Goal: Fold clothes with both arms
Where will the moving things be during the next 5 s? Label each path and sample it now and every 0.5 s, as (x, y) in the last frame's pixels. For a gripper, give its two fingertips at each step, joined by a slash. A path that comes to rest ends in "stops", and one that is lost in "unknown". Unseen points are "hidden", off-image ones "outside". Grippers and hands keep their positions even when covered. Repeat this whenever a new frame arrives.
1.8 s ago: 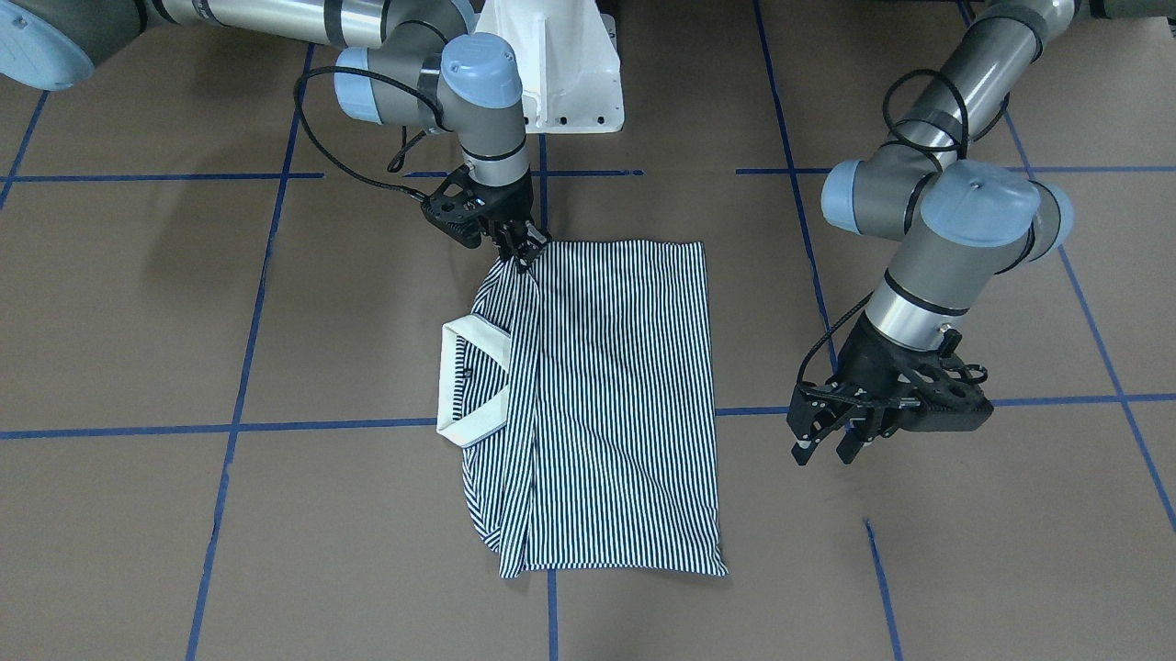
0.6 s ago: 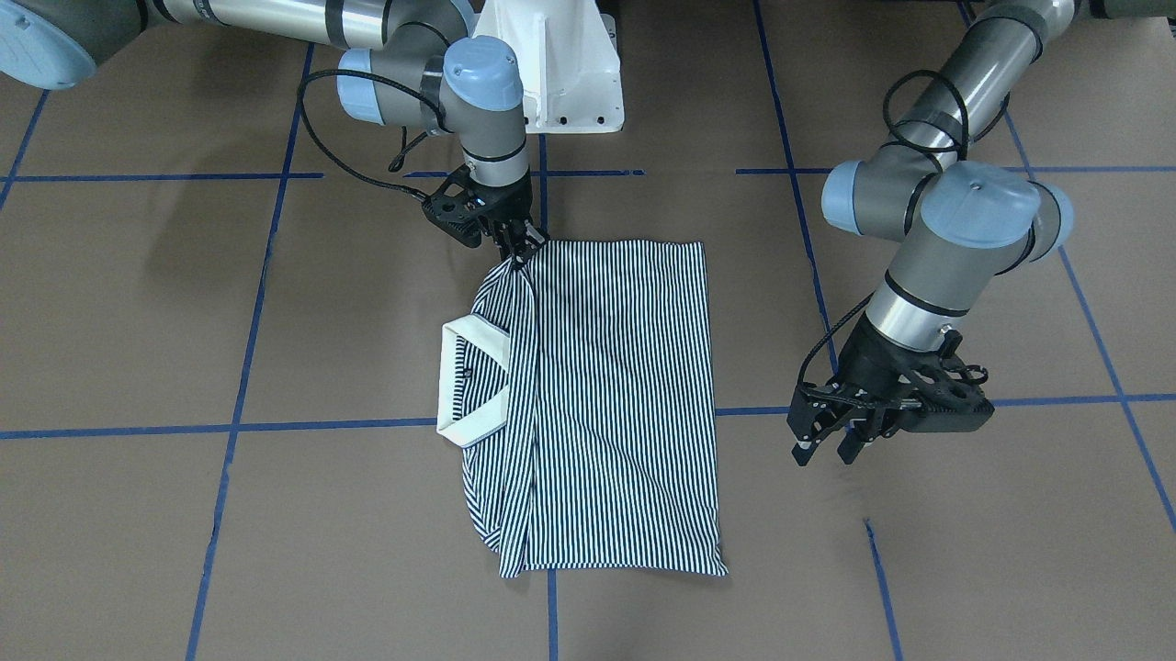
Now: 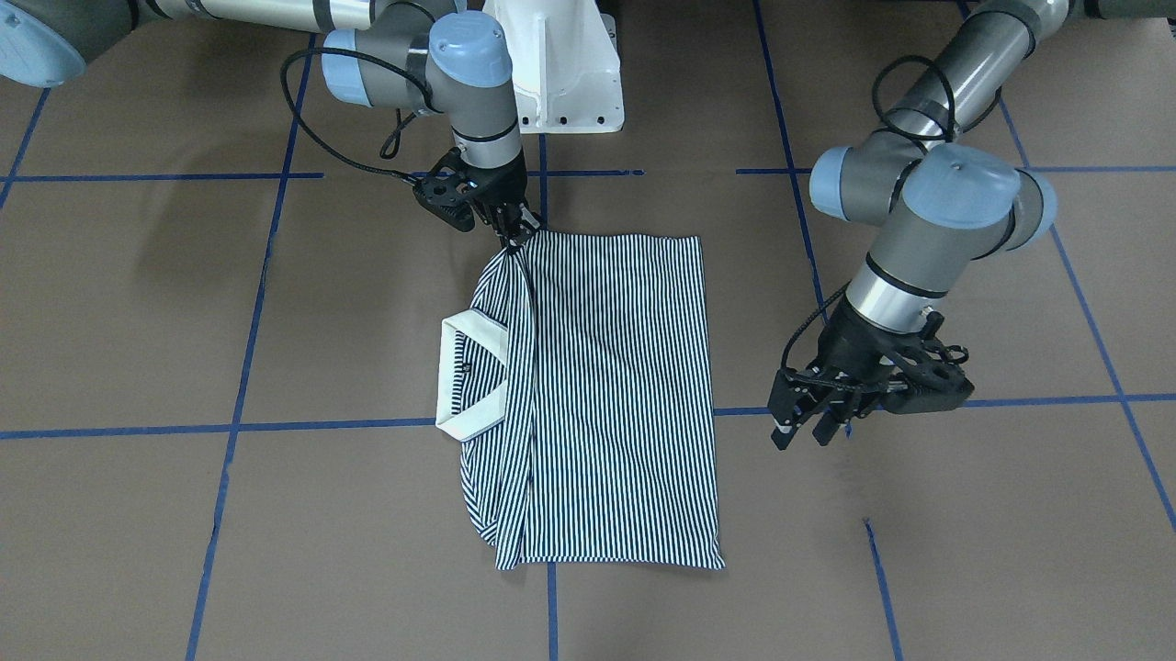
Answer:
striped shirt with white collar: (594, 400) (587, 393) (581, 387) (578, 383) (578, 381) (577, 379) (575, 388) (573, 407) (571, 418) stops
robot's left gripper: (818, 442)/(779, 445) (744, 312)/(711, 314) (693, 243)/(663, 250) (674, 221)/(646, 228) (663, 220)/(643, 226) (655, 226)/(654, 226) (642, 178)/(641, 179) (659, 272)/(658, 272) (688, 396)/(687, 396) (709, 486)/(704, 487) (725, 494)/(687, 501)
robot's right gripper: (514, 252)/(511, 250) (492, 240)/(490, 238) (490, 240)/(487, 238) (489, 240)/(486, 239) (489, 240)/(486, 239) (490, 239)/(487, 237) (473, 209)/(470, 207) (467, 304)/(464, 301) (478, 428)/(476, 425) (490, 512)/(459, 487) (476, 531)/(418, 488)

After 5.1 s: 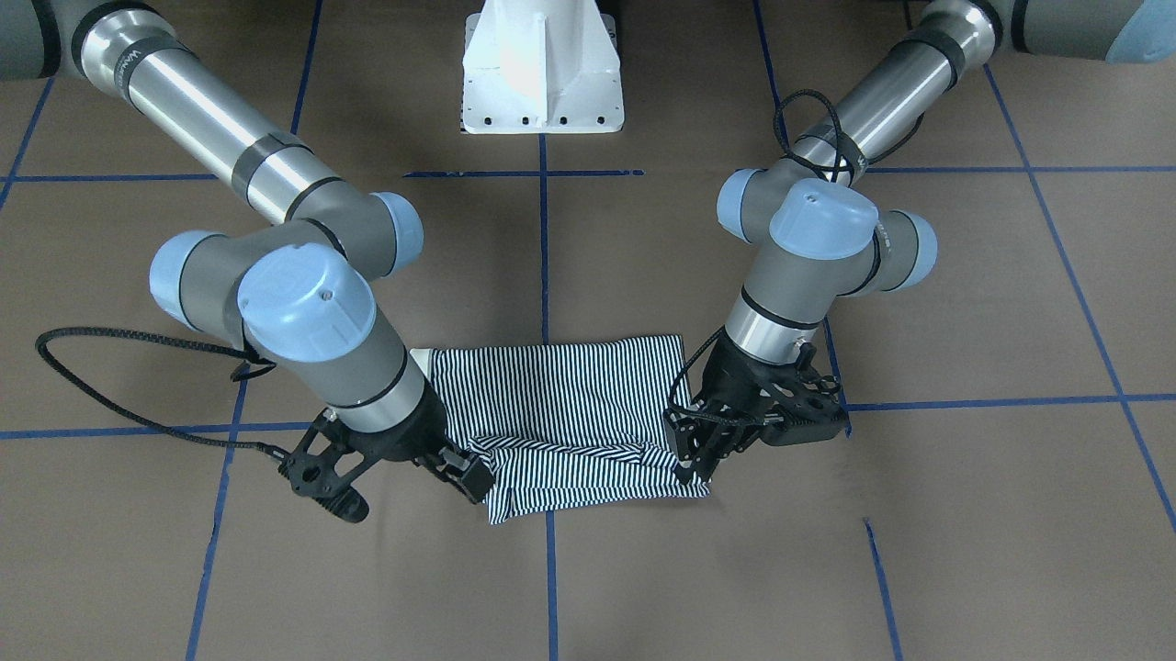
robot's left gripper: (704, 477)/(675, 481) (659, 440)/(658, 440) (640, 445)/(640, 445) (642, 447)/(642, 447) (644, 447)/(644, 447) (627, 457)/(627, 457) (665, 526)/(665, 526) (766, 602)/(766, 602) (1035, 571)/(1034, 571) outside outside
robot's right gripper: (479, 497)/(426, 461) (501, 409)/(488, 403) (495, 433)/(495, 433) (494, 480)/(494, 480) (459, 562)/(459, 562) (407, 566)/(407, 566) (336, 514)/(336, 514) (294, 502)/(294, 502) (90, 517)/(90, 517) outside outside

